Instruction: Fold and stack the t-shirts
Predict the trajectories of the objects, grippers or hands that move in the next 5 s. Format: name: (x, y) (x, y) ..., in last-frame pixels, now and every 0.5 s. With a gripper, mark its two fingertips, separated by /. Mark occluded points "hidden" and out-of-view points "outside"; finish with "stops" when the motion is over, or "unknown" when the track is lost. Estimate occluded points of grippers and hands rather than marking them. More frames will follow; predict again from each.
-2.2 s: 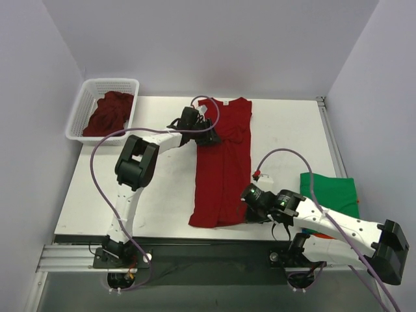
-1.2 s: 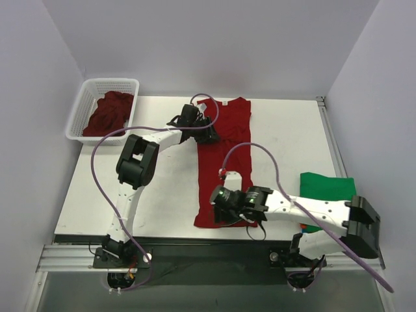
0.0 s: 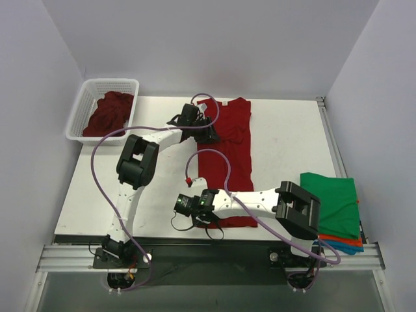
robot's left gripper: (212, 140)/(220, 138) (212, 140)/(220, 138) (213, 135)/(224, 132) (197, 140)/(206, 137) (186, 208)/(196, 207) (194, 215)/(204, 217) (201, 214)/(208, 214) (208, 209)/(213, 209) (202, 210)/(212, 211) (209, 212)/(214, 213) (206, 202)/(206, 202)
robot's right gripper: (203, 220)/(203, 220) (215, 217)/(221, 215) (223, 220)/(232, 219) (250, 213)/(259, 216) (256, 222)/(263, 224) (254, 225)/(261, 227) (255, 222)/(257, 223) (259, 212)/(259, 213) (263, 214)/(264, 214) (263, 214)/(264, 214) (265, 211)/(266, 211)

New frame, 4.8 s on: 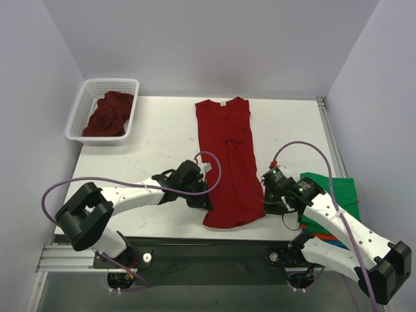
red t-shirt: (229, 162) (227, 161) (226, 166) (226, 168) (226, 168) (226, 169) (224, 168) (223, 161) (222, 154) (222, 150) (222, 146)
robot's left gripper: (212, 208)/(212, 208) (200, 202)/(200, 202) (190, 218)/(199, 216) (192, 222)/(202, 223) (190, 217)/(202, 220) (205, 231)/(206, 231) (206, 233)/(207, 233) (214, 192)/(215, 191) (213, 163)/(213, 162) (209, 155)/(209, 154) (209, 150)/(209, 149)
robot's right gripper: (264, 211)/(264, 211) (267, 209)/(267, 209) (260, 222)/(269, 223) (254, 225)/(262, 227) (251, 224)/(257, 226) (256, 227)/(256, 227) (254, 230)/(254, 230) (248, 191)/(248, 191) (243, 162)/(243, 162) (240, 150)/(240, 150) (241, 140)/(241, 140)

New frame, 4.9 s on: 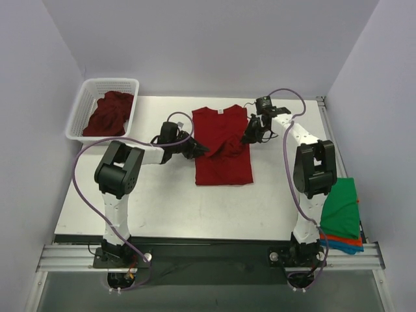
red t-shirt: (222, 146) (222, 143) (222, 143) (222, 143) (222, 143) (222, 143) (222, 143) (222, 145) (217, 170) (211, 183) (209, 185)
robot's left gripper: (209, 150)/(209, 150) (201, 143)/(206, 132) (198, 149)/(200, 146) (199, 163)/(202, 160) (190, 175)/(199, 170) (194, 180)/(204, 176) (202, 178)/(204, 178) (199, 179)/(199, 179) (188, 201)/(188, 201) (170, 218)/(181, 214) (174, 181)/(183, 178)
robot's right gripper: (241, 142)/(241, 142) (237, 129)/(245, 133) (236, 148)/(242, 151) (236, 128)/(237, 129) (248, 141)/(254, 142) (250, 179)/(256, 181) (250, 174)/(251, 175) (256, 174)/(256, 174) (254, 198)/(254, 198) (249, 216)/(257, 217) (233, 182)/(241, 182)

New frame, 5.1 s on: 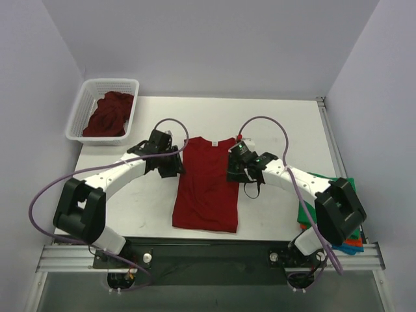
robot's left gripper: (176, 175)/(185, 172) (182, 170)/(191, 168) (187, 171)/(187, 171) (182, 163)/(182, 163) (181, 167)/(184, 166) (172, 173)/(183, 170) (185, 203)/(187, 203) (179, 210)/(184, 208) (173, 214)/(184, 210) (173, 220)/(183, 216) (182, 219)/(183, 219)
robot's right gripper: (230, 179)/(238, 179) (227, 181)/(234, 181) (231, 180)/(231, 180) (240, 171)/(240, 171) (244, 174)/(244, 174) (242, 171)/(252, 172) (233, 202)/(241, 203) (237, 207)/(246, 208) (238, 221)/(247, 224) (234, 219)/(240, 223) (236, 221)/(238, 223)

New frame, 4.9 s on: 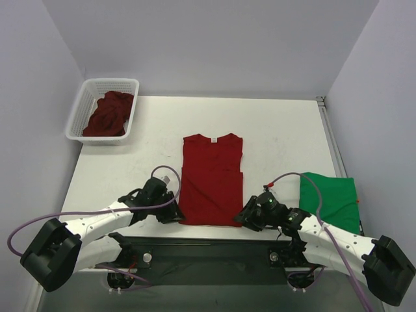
red t-shirt: (212, 181) (212, 186) (213, 194) (214, 181) (213, 163) (210, 159) (209, 159) (209, 159) (208, 158) (227, 161) (255, 167)
robot's left gripper: (180, 220)/(185, 218) (182, 220)/(182, 220) (179, 223)/(179, 223) (187, 199)/(187, 199) (187, 144)/(188, 143) (173, 137)/(179, 130) (190, 153)/(190, 153) (190, 162)/(191, 161) (191, 159)/(191, 159) (189, 151)/(190, 150) (191, 158)/(192, 158)
robot's right gripper: (235, 220)/(239, 223) (239, 223)/(239, 223) (240, 231)/(240, 231) (244, 195)/(244, 195) (238, 134)/(241, 138) (235, 136)/(245, 143) (232, 157)/(244, 162) (230, 157)/(237, 160) (232, 158)/(232, 158) (245, 162)/(245, 162) (282, 177)/(282, 177)

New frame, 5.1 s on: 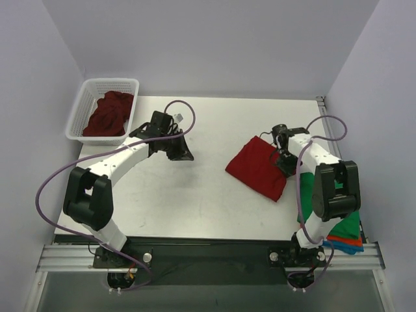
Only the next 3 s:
red t-shirt: (259, 168) (300, 168) (321, 168) (338, 170) (342, 175) (334, 193) (327, 208)
robot's left gripper: (193, 159)/(193, 158) (197, 161)/(197, 161) (199, 160)/(199, 160) (199, 161)/(200, 161) (199, 161)/(199, 160) (203, 166)/(203, 166) (199, 166)/(199, 166)
robot's right gripper: (286, 176)/(287, 177) (318, 162)/(318, 162) (338, 160)/(338, 160) (349, 160)/(349, 160) (353, 165)/(354, 166) (333, 190)/(347, 214) (298, 177)/(320, 194)

